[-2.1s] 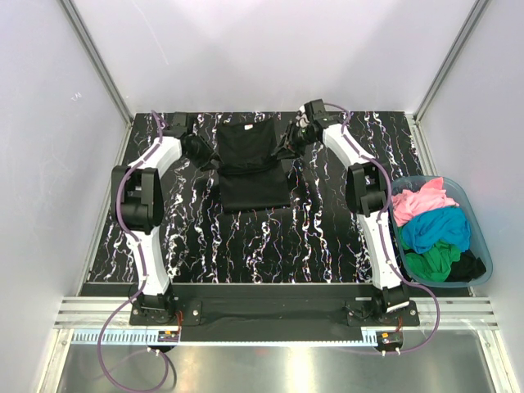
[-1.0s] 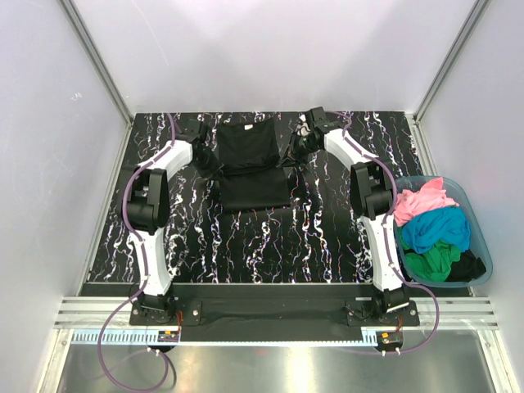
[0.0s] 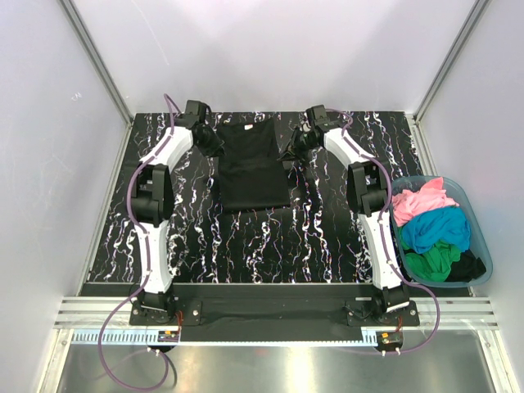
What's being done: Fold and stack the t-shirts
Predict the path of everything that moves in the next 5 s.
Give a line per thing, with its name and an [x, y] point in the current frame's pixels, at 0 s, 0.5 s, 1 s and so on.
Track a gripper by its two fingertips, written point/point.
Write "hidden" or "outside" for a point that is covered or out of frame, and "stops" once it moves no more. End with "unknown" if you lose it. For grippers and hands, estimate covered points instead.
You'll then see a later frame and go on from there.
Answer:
left gripper: [221, 155]/[224, 151] [222, 163]/[225, 160] [212, 165]/[215, 162] [220, 201]/[225, 198] [220, 207]/[231, 203] [219, 213]/[236, 208] [218, 208]/[227, 205] [219, 214]/[224, 211] [219, 204]/[228, 201] [216, 216]/[225, 214] [208, 218]/[220, 213]
right gripper: [279, 158]/[282, 160] [280, 168]/[283, 170] [284, 167]/[287, 170] [278, 188]/[287, 189] [279, 194]/[288, 196] [280, 200]/[289, 202] [280, 201]/[289, 202] [280, 200]/[289, 202] [280, 199]/[289, 201] [280, 196]/[289, 198] [281, 193]/[291, 197]

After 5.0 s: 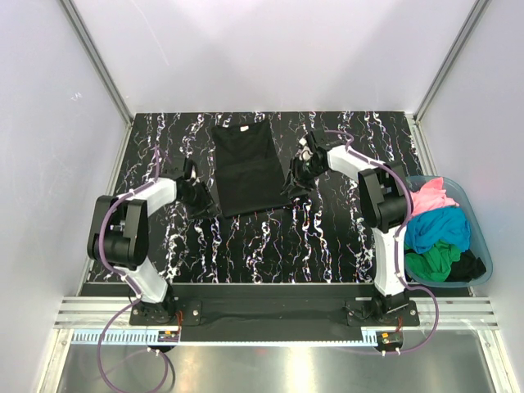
black t-shirt: [248, 170] [250, 171] [259, 185] [260, 185] [260, 185] [261, 187] [262, 190] [263, 192] [263, 177] [262, 168] [264, 163]
left gripper: [208, 218]/[219, 213] [203, 225]/[213, 219] [211, 239]/[223, 228] [215, 236]/[227, 227] [217, 235]/[230, 226] [223, 234]/[230, 229] [223, 233]/[227, 231] [217, 220]/[219, 218] [220, 188]/[222, 187] [225, 150]/[227, 147] [233, 134]/[236, 131]
right gripper: [281, 193]/[292, 197] [283, 205]/[293, 205] [290, 227]/[300, 230] [287, 227]/[299, 230] [288, 229]/[297, 230] [289, 231]/[295, 232] [293, 233]/[297, 235] [294, 232]/[298, 233] [293, 199]/[296, 201] [296, 167]/[299, 169] [299, 154]/[302, 156]

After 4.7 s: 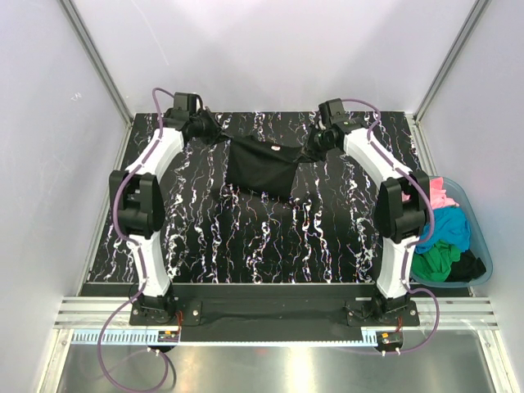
black t-shirt: [263, 166] [266, 159] [269, 156] [269, 156] [264, 162] [260, 166] [266, 183] [268, 211] [268, 219] stops
left gripper: [228, 139]/[230, 137] [238, 129]/[242, 127] [241, 126]/[253, 116] [225, 157]/[234, 152] [225, 175]/[231, 171] [227, 188]/[231, 186] [229, 202]/[233, 199] [221, 214]/[230, 210] [224, 202]/[235, 199] [231, 184]/[243, 183] [234, 189]/[246, 188]
right gripper: [296, 159]/[300, 161] [301, 149]/[304, 152] [302, 140]/[309, 146] [302, 165]/[310, 175] [301, 168]/[310, 179] [291, 173]/[302, 180] [294, 195]/[300, 198] [295, 214]/[311, 217] [295, 209]/[311, 213] [297, 198]/[308, 204] [296, 202]/[307, 207]

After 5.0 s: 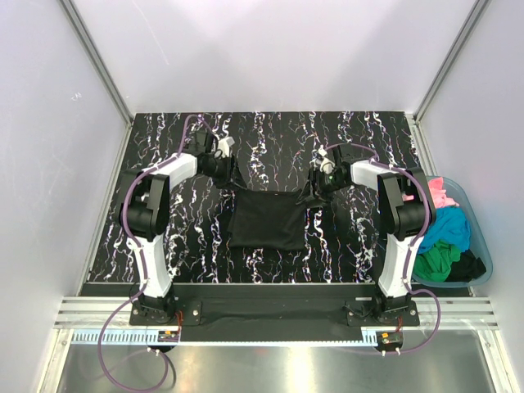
black t-shirt: [268, 219] [268, 219] [268, 214] [268, 200] [267, 195] stops
left gripper: [234, 190]/[246, 188] [237, 194]/[244, 193] [237, 192]/[241, 191] [231, 183]/[234, 181] [231, 174]/[235, 172] [230, 166]/[242, 162] [236, 169]/[250, 164] [230, 187]/[248, 183] [224, 205]/[245, 202] [232, 192]/[251, 190] [240, 208]/[261, 206]
right gripper: [296, 202]/[307, 207] [298, 202]/[305, 206] [299, 192]/[303, 195] [295, 170]/[299, 172] [297, 172]/[301, 175] [300, 170]/[308, 178] [293, 185]/[304, 189] [291, 195]/[302, 199] [288, 205]/[300, 209] [287, 180]/[299, 184] [292, 167]/[303, 173]

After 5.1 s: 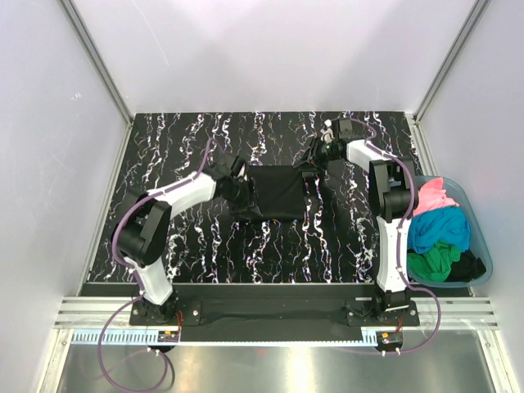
black t-shirt: [269, 192] [269, 192] [268, 186] [233, 170] [212, 154] [189, 151] [180, 146] [178, 145] stops
left gripper: [241, 218]/[263, 216] [250, 183]/[269, 181] [251, 193]/[271, 191] [218, 178]/[238, 174] [197, 162]/[217, 157] [170, 160]/[188, 152] [157, 157]/[174, 146] [163, 148]/[179, 140] [201, 146]/[213, 143] [201, 155]/[211, 150] [201, 154]/[211, 150]
right gripper: [294, 167]/[305, 174] [309, 139]/[331, 155] [319, 171]/[345, 186] [324, 175]/[348, 192] [326, 174]/[350, 192] [324, 169]/[348, 188] [322, 166]/[345, 184] [319, 158]/[343, 176] [319, 153]/[343, 172] [320, 152]/[344, 171] [321, 147]/[345, 167]

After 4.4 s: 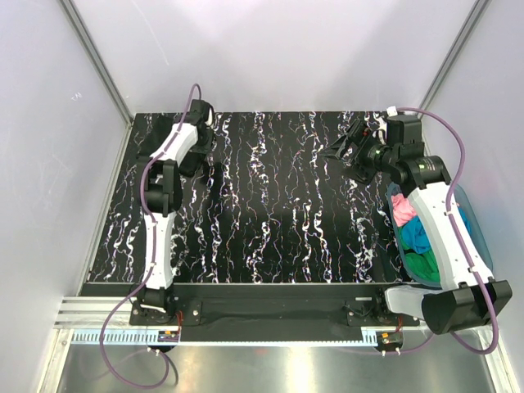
black t-shirt: [175, 145] [175, 145] [174, 144] [173, 144] [173, 143] [173, 143] [173, 143] [172, 143] [170, 147] [167, 151] [165, 152]
left gripper: [201, 155]/[211, 150] [201, 154]/[211, 150] [201, 153]/[211, 150] [188, 144]/[200, 142] [166, 129]/[182, 128] [153, 135]/[167, 132] [143, 147]/[153, 141] [135, 156]/[144, 148] [133, 165]/[142, 154] [132, 171]/[141, 159] [139, 165]/[150, 152]
right gripper: [319, 153]/[344, 172] [321, 148]/[345, 167] [323, 143]/[345, 162] [324, 142]/[346, 162] [324, 145]/[347, 165] [325, 147]/[347, 168] [326, 150]/[348, 170] [326, 155]/[349, 176] [327, 153]/[349, 174] stops

